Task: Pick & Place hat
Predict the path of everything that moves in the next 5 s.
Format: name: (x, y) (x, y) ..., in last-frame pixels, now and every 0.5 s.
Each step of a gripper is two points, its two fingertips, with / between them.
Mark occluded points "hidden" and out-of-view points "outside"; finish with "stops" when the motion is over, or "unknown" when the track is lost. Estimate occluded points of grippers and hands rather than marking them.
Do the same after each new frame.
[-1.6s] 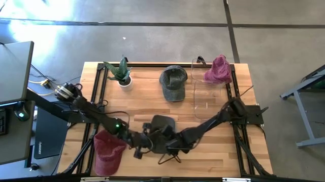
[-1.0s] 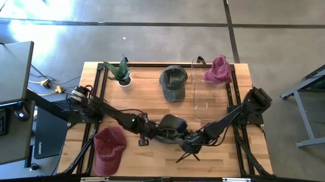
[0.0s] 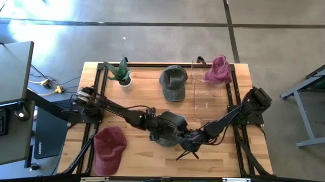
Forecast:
robot's left gripper: (159, 123)/(159, 123) (163, 135)/(163, 135) (164, 136)/(164, 136) (163, 127)/(163, 127) (153, 117)/(153, 117) (148, 118)/(148, 118) (160, 129)/(160, 129) (167, 132)/(167, 132) (166, 130)/(166, 130) (166, 127)/(166, 127) (167, 123)/(167, 123)
robot's right gripper: (180, 137)/(179, 137) (180, 138)/(180, 137) (180, 137)/(179, 137) (180, 137)/(180, 137) (183, 126)/(182, 122) (177, 147)/(174, 137) (175, 141)/(174, 137) (176, 146)/(175, 145) (175, 149)/(174, 148) (178, 152)/(174, 145) (175, 149)/(173, 146)

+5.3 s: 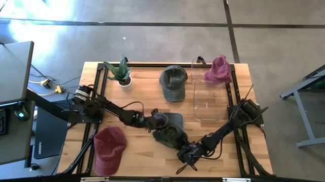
dark grey baseball cap: (170, 131) (170, 132) (168, 129) (169, 124) (168, 130) (168, 135) (168, 131) (177, 116) (201, 100) (207, 91) (205, 88)
robot's left gripper: (169, 126)/(169, 126) (170, 133)/(170, 133) (165, 123)/(165, 123) (165, 121)/(165, 121) (167, 123)/(167, 123) (167, 123)/(167, 123) (149, 109)/(149, 109) (138, 108)/(138, 108) (143, 110)/(143, 110) (145, 113)/(145, 113) (145, 113)/(145, 113)
robot's right gripper: (174, 146)/(173, 146) (173, 148)/(173, 147) (175, 147)/(174, 147) (174, 146)/(172, 139) (175, 139)/(174, 137) (176, 154)/(175, 152) (177, 145)/(176, 142) (185, 114)/(185, 112) (218, 92)/(219, 90) (211, 94)/(211, 92) (210, 85)/(211, 82)

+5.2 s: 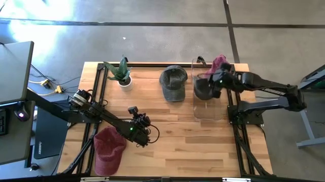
maroon baseball cap: (109, 150) (109, 150) (109, 150) (109, 150) (119, 146) (132, 141) (145, 136) (157, 130) (160, 128) (161, 127) (166, 122)
robot's left gripper: (145, 113)/(145, 113) (145, 114)/(145, 114) (146, 114)/(146, 114) (146, 114)/(146, 114) (143, 121)/(143, 121) (114, 134)/(114, 140) (150, 128)/(151, 133) (140, 122)/(141, 127) (137, 142)/(135, 147) (146, 142)/(144, 146) (151, 135)/(150, 139)
robot's right gripper: (209, 81)/(212, 75) (206, 89)/(207, 85) (202, 74)/(203, 73) (182, 125)/(182, 124) (184, 129)/(184, 129) stops

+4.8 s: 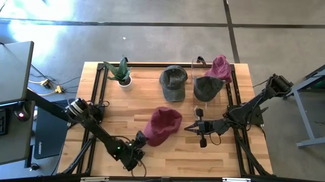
maroon baseball cap: (162, 126) (169, 119) (169, 119) (168, 119) (165, 122) (161, 125) (160, 123) (164, 113) (170, 116) (171, 120) (168, 124)
robot's left gripper: (149, 139)/(147, 143) (154, 130)/(154, 131) (154, 135)/(152, 138) (156, 126)/(154, 132) (161, 127)/(161, 127) (147, 132)/(147, 132) (145, 112)/(145, 112) (150, 105)/(150, 106) (155, 121)/(155, 121) (157, 125)/(157, 126) (154, 123)/(154, 123)
robot's right gripper: (185, 130)/(185, 129) (185, 130)/(185, 129) (185, 130)/(185, 129) (185, 130)/(185, 129) (185, 130)/(185, 129) (185, 130)/(185, 130) (184, 129)/(184, 129) (172, 128)/(172, 128) (173, 112)/(173, 112) (178, 108)/(178, 108) (171, 142)/(171, 142)

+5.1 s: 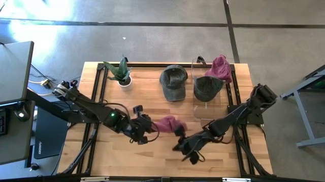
maroon baseball cap: (168, 125) (163, 132) (161, 130) (160, 119) (156, 111) (154, 104) (154, 104) (155, 106) (157, 120) (157, 128) (157, 128)
robot's left gripper: (153, 122)/(153, 122) (144, 117)/(144, 117) (147, 119)/(147, 119) (149, 107)/(149, 108) (145, 90)/(147, 96) (149, 115)/(149, 121) (158, 119)/(157, 125) (163, 120)/(162, 126) (157, 141)/(156, 142) (152, 137)/(150, 141) (135, 125)/(135, 129)
robot's right gripper: (173, 150)/(173, 149) (179, 143)/(179, 143) (183, 142)/(183, 142) (184, 141)/(184, 141) (183, 138)/(183, 138) (183, 137)/(183, 137) (183, 137)/(183, 137) (183, 138)/(183, 137) (183, 138)/(183, 138) (181, 141)/(181, 141) (167, 148)/(166, 144)

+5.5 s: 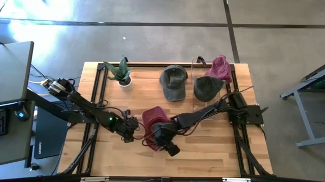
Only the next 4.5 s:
maroon baseball cap: (157, 128) (157, 127) (161, 115) (163, 110) (163, 104) stops
robot's left gripper: (136, 125)/(137, 128) (137, 125)/(138, 129) (137, 127)/(137, 131) (137, 127)/(138, 131) (138, 128)/(138, 131) (138, 128)/(139, 132) (139, 128)/(139, 132) (139, 128)/(139, 132) (142, 118)/(143, 121) (154, 115)/(155, 118)
robot's right gripper: (161, 151)/(157, 144) (160, 148)/(160, 147) (160, 113)/(160, 113) (160, 107)/(161, 105) (163, 100)/(166, 93) (165, 104)/(167, 97) (164, 96)/(168, 88) (168, 107)/(169, 99) (169, 117)/(169, 115) (169, 100)/(169, 100)

